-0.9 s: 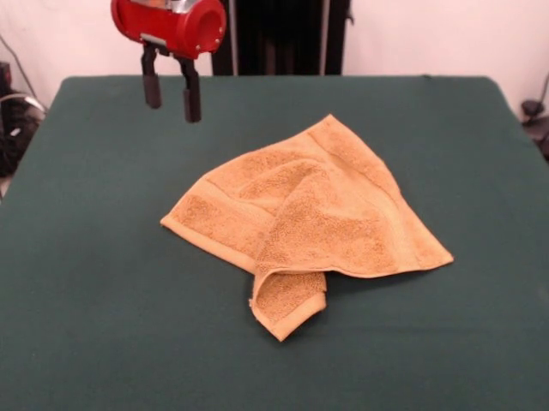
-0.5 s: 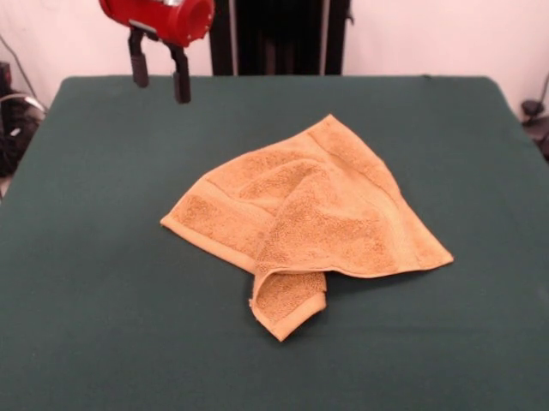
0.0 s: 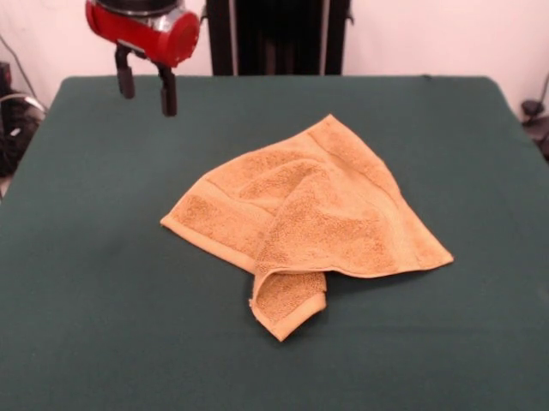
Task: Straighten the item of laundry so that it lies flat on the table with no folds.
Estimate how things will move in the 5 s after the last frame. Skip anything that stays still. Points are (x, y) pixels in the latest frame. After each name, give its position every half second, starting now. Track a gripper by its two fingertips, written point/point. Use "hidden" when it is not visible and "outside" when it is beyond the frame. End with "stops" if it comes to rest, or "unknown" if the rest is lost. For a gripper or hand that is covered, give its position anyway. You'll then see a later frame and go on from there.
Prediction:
orange towel: (309, 219) (309, 219) (309, 219) (309, 219) (309, 219) (309, 219) (309, 219) (310, 219) (310, 218) (304, 216) (279, 215)
gripper: (165, 116)/(136, 102) (168, 152)/(141, 138) (188, 198)/(161, 185) (199, 219)/(171, 207) (201, 226)/(173, 213) (210, 231)/(183, 218) (210, 230)/(184, 217) (204, 226)/(204, 226) (203, 225)/(203, 225) (196, 210)/(196, 210) (166, 176)/(166, 176)

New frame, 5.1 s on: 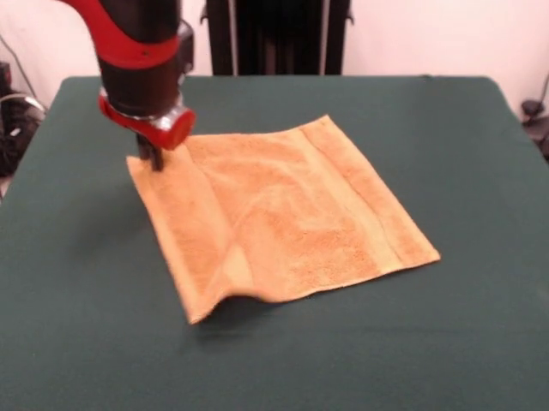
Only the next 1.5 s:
orange towel: (274, 215) (238, 212) stops
gripper: (156, 169)/(156, 169) (120, 146)/(120, 146) (121, 151)/(98, 136) (112, 159)/(89, 144)

